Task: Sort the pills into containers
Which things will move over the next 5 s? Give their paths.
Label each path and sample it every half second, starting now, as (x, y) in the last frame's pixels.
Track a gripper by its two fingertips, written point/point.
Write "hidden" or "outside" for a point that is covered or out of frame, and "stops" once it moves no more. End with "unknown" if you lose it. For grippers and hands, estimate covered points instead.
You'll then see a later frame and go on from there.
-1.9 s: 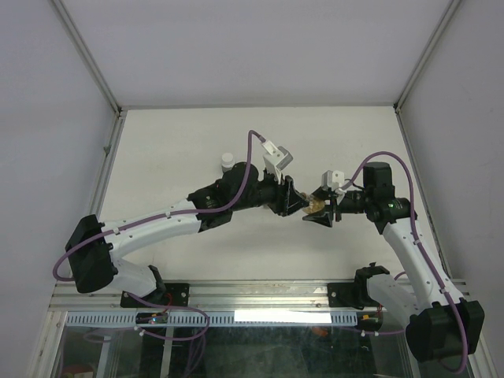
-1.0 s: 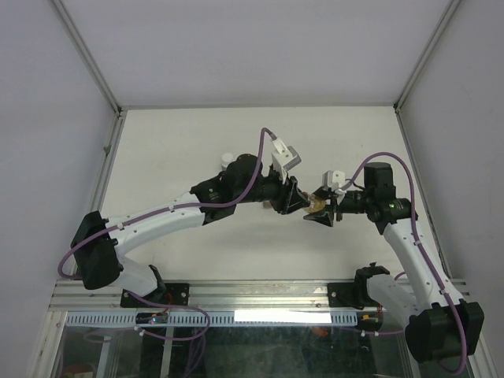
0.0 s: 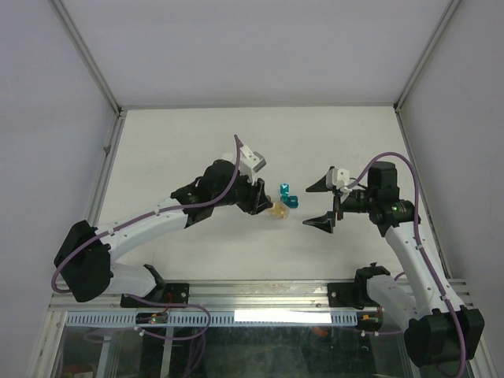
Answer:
clear bottle of yellow pills: (276, 209) (237, 186) (210, 165) (197, 157) stops
robot's left gripper: (265, 198)/(272, 203) (228, 158)/(238, 161) (204, 153)/(214, 156) (191, 148)/(201, 149) (190, 142)/(209, 146) (215, 150)/(233, 156) (238, 200)/(252, 223) (253, 199)/(262, 224) (264, 194)/(271, 215) (265, 192)/(272, 210) (268, 195)/(272, 206)
robot's right gripper: (303, 221)/(306, 190) (303, 219)/(306, 189) (303, 218)/(306, 188) (303, 218)/(306, 188) (303, 218)/(306, 187) (301, 213)/(306, 185) (301, 196)/(310, 177) (295, 180)/(301, 176) (293, 182)/(295, 182) (292, 184)/(294, 183) (289, 188)/(290, 187)

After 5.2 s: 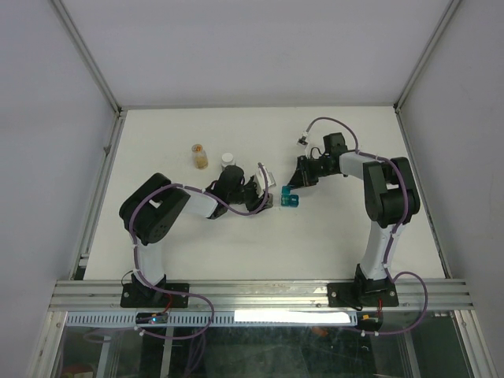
robot's left gripper: (269, 196)/(272, 206) (269, 196)/(273, 206) (270, 196)/(273, 205) (270, 196)/(274, 205) (271, 196)/(274, 205) (272, 196)/(275, 205) (272, 195)/(275, 205) (270, 190)/(279, 210) (258, 176)/(270, 193) (232, 164)/(240, 182) (214, 151)/(224, 173)
robot's right gripper: (287, 188)/(288, 187) (284, 193)/(284, 193) (285, 196)/(286, 196) (284, 197)/(284, 197) (285, 188)/(285, 188) (287, 197)/(287, 197) (287, 195)/(287, 195) (292, 190)/(295, 185) (307, 189)/(317, 170) (324, 173)/(346, 151) (333, 171)/(361, 147)

